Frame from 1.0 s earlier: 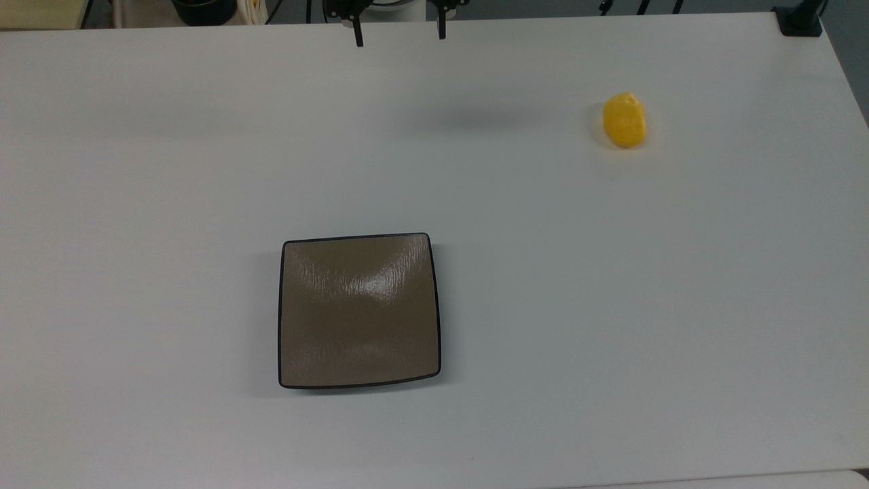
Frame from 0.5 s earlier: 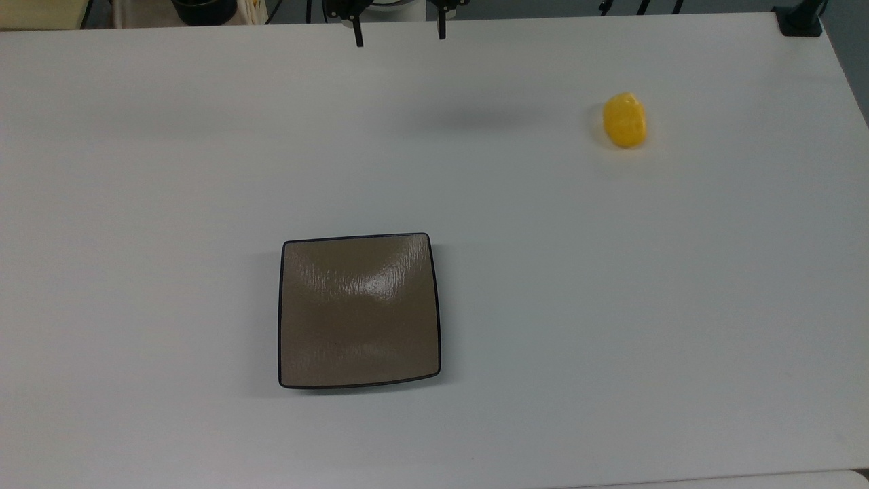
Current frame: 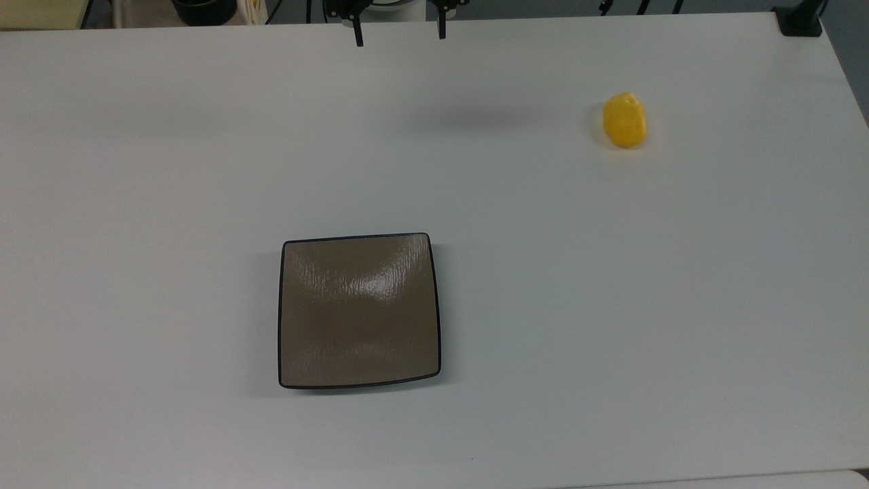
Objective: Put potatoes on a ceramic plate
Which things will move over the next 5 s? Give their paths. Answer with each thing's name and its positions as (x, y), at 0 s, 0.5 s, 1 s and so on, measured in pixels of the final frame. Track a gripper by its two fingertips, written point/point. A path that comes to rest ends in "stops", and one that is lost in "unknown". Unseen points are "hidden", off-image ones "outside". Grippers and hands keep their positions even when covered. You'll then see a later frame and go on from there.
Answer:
gripper: (364, 41)/(438, 35) (371, 33)/(443, 26) (422, 21)/(493, 14) outside (594, 6)/outside (624, 36)/(687, 27) (619, 77)/(676, 71) (601, 101)/(654, 96) (602, 118)/(653, 112) (607, 127)/(641, 122) (606, 128)/(642, 124)

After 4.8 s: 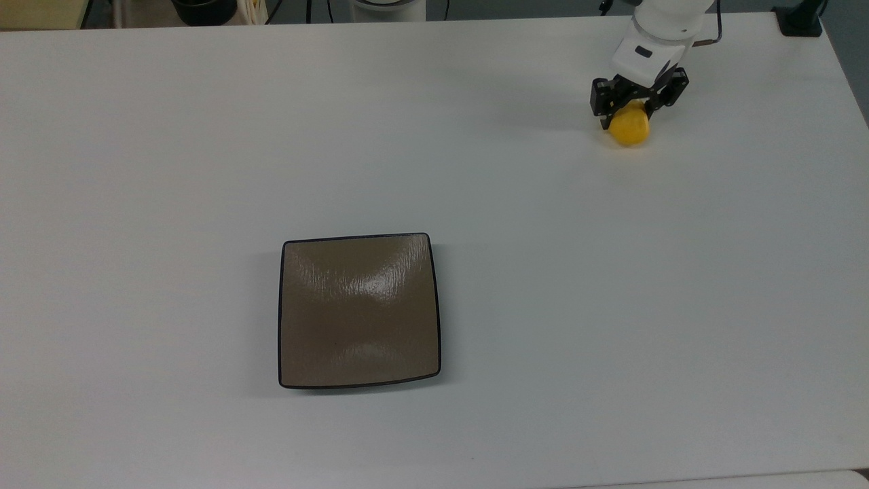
yellow potato: (629, 118) (598, 95) (546, 63) (469, 34) (420, 53) (376, 130) (354, 224) (358, 288) (364, 311) stops
gripper: (609, 125)/(644, 121) (587, 118)/(625, 116) (524, 59)/(568, 58) (438, 42)/(485, 40) (398, 60)/(444, 54) (346, 137)/(396, 134) (323, 236)/(372, 235) (336, 299)/(382, 298) (341, 315)/(389, 315) (330, 311)/(397, 311) (310, 192)/(385, 192)

